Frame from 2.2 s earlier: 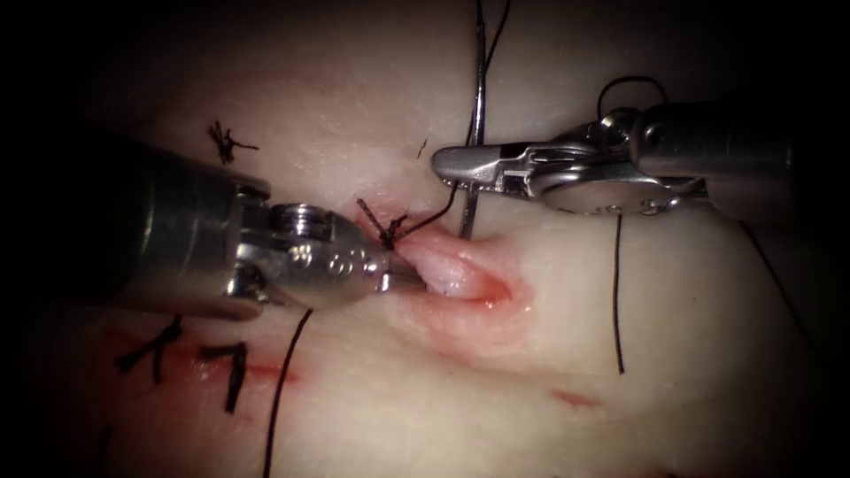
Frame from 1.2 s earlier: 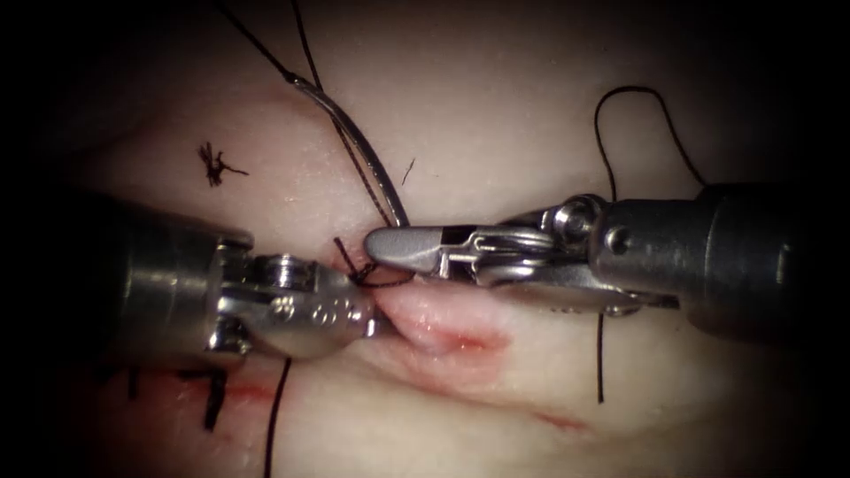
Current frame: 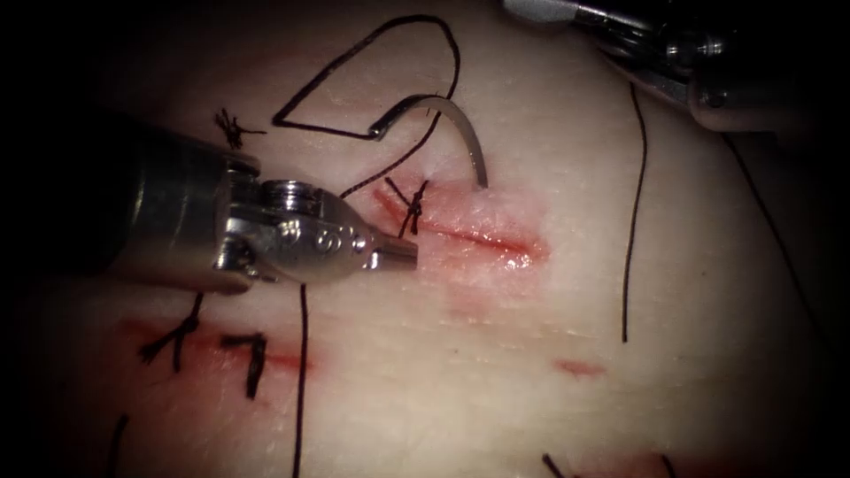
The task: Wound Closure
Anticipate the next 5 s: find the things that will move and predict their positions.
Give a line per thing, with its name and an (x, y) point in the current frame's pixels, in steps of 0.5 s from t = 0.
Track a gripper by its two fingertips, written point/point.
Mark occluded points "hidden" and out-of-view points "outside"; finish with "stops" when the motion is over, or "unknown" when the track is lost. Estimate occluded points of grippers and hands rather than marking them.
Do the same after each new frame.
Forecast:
curved suture needle: (448, 117) (451, 112) (455, 108) (458, 104) (477, 125) (505, 122) (518, 130) (495, 149) (480, 181) (482, 203) (485, 216)
black suture thread: (348, 193) (352, 189) (355, 185) (359, 181) (363, 179) (372, 189) (389, 191) (390, 208) (392, 229) (400, 241) (406, 247)
left gripper: (417, 250)/(416, 264) (417, 250)/(415, 264) (417, 250)/(415, 264) (417, 250)/(414, 264) (416, 252)/(413, 268) (413, 255)/(410, 270) (417, 255)/(416, 270) (419, 277)/(417, 291) (415, 298)/(413, 310) (414, 310)/(411, 322) (411, 319)/(409, 331)
right gripper: (505, 4)/(510, 13) (466, 45)/(471, 14) (428, 86)/(433, 15) (389, 127)/(394, 16) (405, 96)/(408, 57) (465, 58)/(474, 35) (497, 58)/(502, 62) (465, 72)/(469, 78) (439, 97)/(443, 104) (440, 122)/(444, 129) (446, 135)/(450, 144)

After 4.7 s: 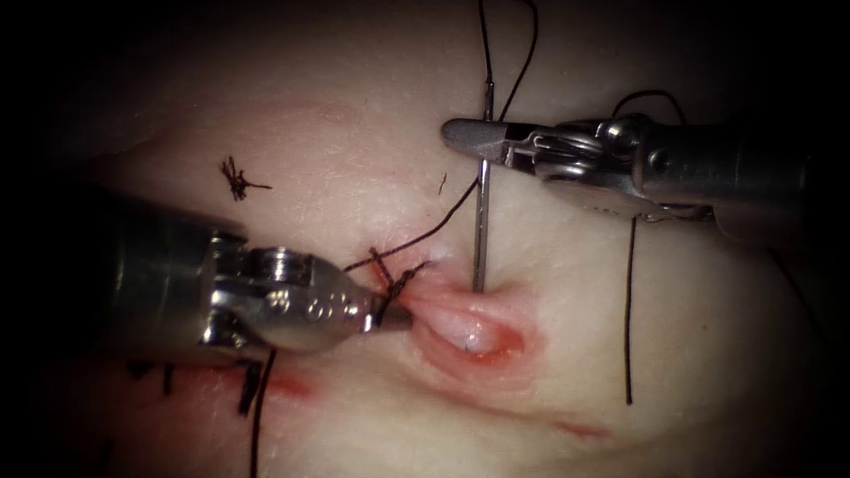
curved suture needle: (482, 210) (487, 221) (485, 239) (460, 287) (436, 335) (453, 315) (468, 292) (478, 267) (489, 241) (494, 221) (494, 226)
black suture thread: (401, 244) (408, 249) (412, 254) (400, 260) (388, 267) (386, 230) (388, 203) (396, 189) (405, 174) (409, 166) (413, 171)
left gripper: (413, 315)/(410, 327) (410, 322)/(407, 333) (407, 328)/(404, 339) (403, 330)/(400, 341) (398, 332)/(396, 343) (409, 294)/(407, 308) (426, 267)/(419, 296) (452, 257)/(436, 319) (478, 247)/(452, 343) (498, 255)/(484, 318) (504, 266)/(501, 299)
right gripper: (442, 130)/(446, 138) (448, 139)/(452, 148) (448, 157)/(452, 167) (423, 213)/(427, 224) (398, 270)/(402, 281) (442, 209)/(434, 227) (482, 170)/(468, 183) (517, 165)/(507, 155) (552, 159)/(546, 128) (562, 157)/(559, 118) (562, 155)/(559, 113)

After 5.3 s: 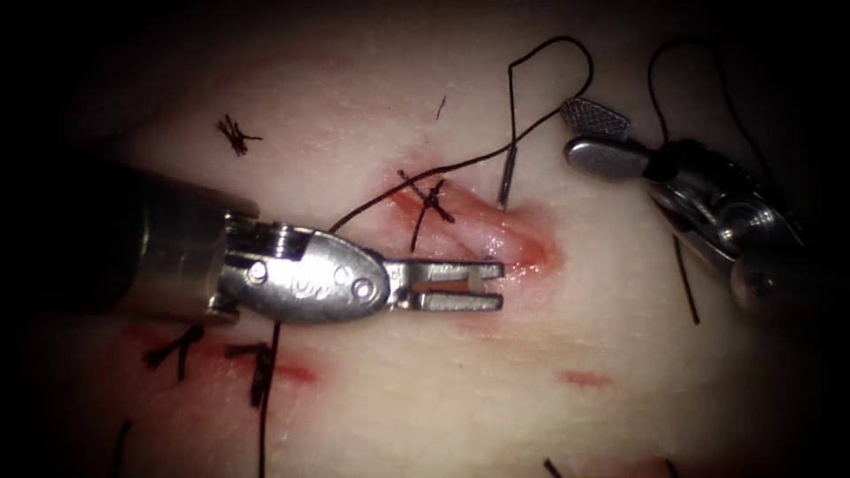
curved suture needle: (494, 236) (479, 349) (505, 197) hidden (515, 231) (521, 245) (521, 249) (532, 255) (549, 218) (554, 179) (544, 182)
black suture thread: (417, 177) (404, 165) (375, 146) (374, 162) (397, 144) (401, 141) (401, 141) (401, 141) (402, 139) (405, 135) (412, 131)
left gripper: (503, 270)/(502, 303) (482, 386)/(473, 426) (518, 238)/(514, 288) (511, 42)/(514, 72) (530, 252)/(530, 286) (543, 306)/(541, 339) (544, 309)/(542, 341) (517, 253)/(522, 358) (473, 215)/(477, 301) (457, 212)/(456, 227) (478, 214)/(476, 224)
right gripper: (566, 151)/(562, 108) (578, 165)/(568, 108) (584, 181)/(562, 127) (606, 164)/(574, 127) (580, 187)/(551, 182) (533, 209)/(524, 215) (495, 215)/(496, 224) (485, 211)/(488, 219) (507, 158)/(510, 155) (519, 111)/(521, 95) (511, 114)/(514, 93)

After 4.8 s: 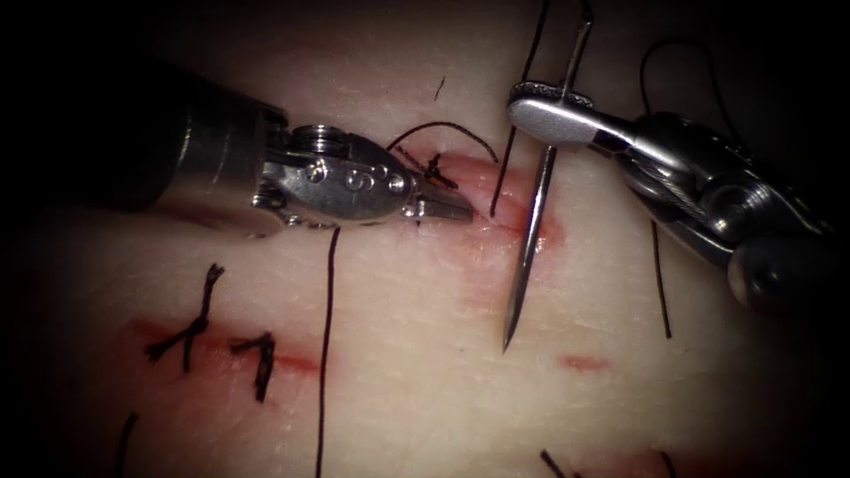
curved suture needle: (543, 181) (545, 185) (538, 162) (528, 158) (506, 170) (504, 173) (508, 170) (512, 169) (527, 166) (513, 173) (508, 172)
black suture thread: (408, 133) (418, 129) (406, 142) (402, 161) (392, 181) (390, 191) (392, 194) (392, 196) (392, 199) (389, 195) (388, 193)
left gripper: (473, 207)/(471, 218) (486, 224)/(483, 232) (477, 247)/(469, 266) (480, 261)/(475, 288) (457, 294)/(453, 316) (444, 316)/(441, 333) stops
right gripper: (510, 112)/(513, 92) (511, 117)/(515, 94) (507, 89)/(518, 62) (497, 94)/(511, 67) (475, 108)/(490, 80) (474, 109)/(489, 82) (477, 106)/(493, 79) (480, 101)/(497, 75) (494, 92)/(511, 65) (477, 111)/(493, 85) (474, 114)/(487, 91)

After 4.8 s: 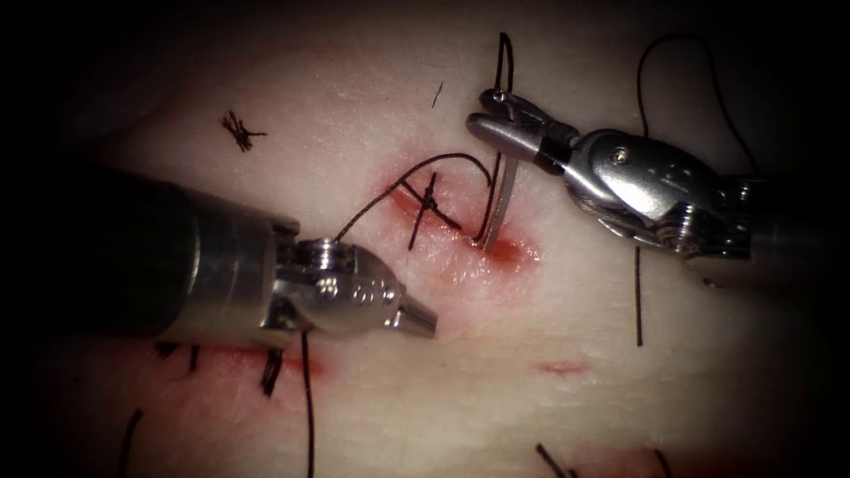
curved suture needle: (505, 177) (513, 165) (509, 165) (504, 165) (498, 182) (481, 213) (474, 230) (475, 242) (459, 300) (454, 317) (472, 272)
black suture thread: (388, 193) (388, 193) (389, 193) (391, 194) (389, 199) (377, 204) (371, 214) (371, 224) (367, 238) (369, 227) (377, 208)
left gripper: (437, 317)/(433, 333) (448, 321)/(445, 336) (450, 324)/(446, 339) (452, 327)/(448, 342) (449, 338)/(445, 351) (435, 353)/(431, 365) (429, 362)/(425, 374) (428, 368)/(424, 380) (426, 366)/(422, 378) (428, 345)/(424, 360) (437, 319)/(433, 340)
right gripper: (467, 122)/(482, 97) (483, 102)/(494, 81) (478, 106)/(487, 89) (473, 109)/(481, 97) (468, 126)/(475, 116) (445, 158)/(453, 147) (433, 180)/(440, 172) (433, 194)/(438, 192) (416, 256)/(419, 261) (427, 255)/(424, 265) (550, 153)/(532, 168)

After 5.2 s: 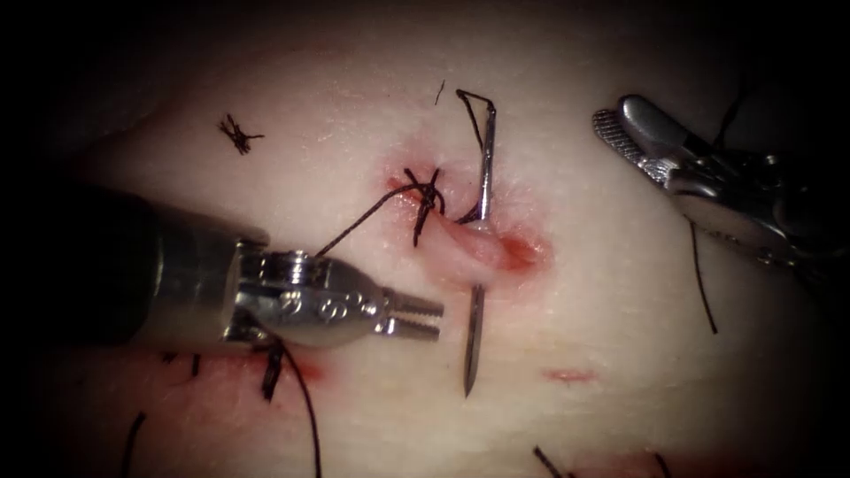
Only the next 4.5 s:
curved suture needle: (481, 250) (487, 238) (493, 226) (501, 234) (498, 289) (469, 365) (406, 324) (300, 295) (307, 303) (311, 295)
black suture thread: (380, 204) (377, 188) (375, 171) (377, 175) (363, 182) (335, 187) (326, 187) (321, 186) (321, 186) (432, 255)
left gripper: (442, 309)/(438, 333) (466, 285)/(459, 328) (490, 262)/(479, 323) (510, 276)/(504, 318) (512, 326)/(509, 360) (485, 391)/(479, 433) (423, 357)/(414, 420) (323, 340)/(313, 426) (331, 352)/(323, 438) (329, 329)/(320, 409)
right gripper: (623, 102)/(596, 119) (588, 110)/(564, 124) (554, 118)/(531, 129) (553, 120)/(530, 130) (551, 128)/(529, 139) (547, 163)/(530, 151) (529, 220)/(533, 154) (481, 296)/(475, 194) (437, 335)/(442, 246) (460, 320)/(477, 242)

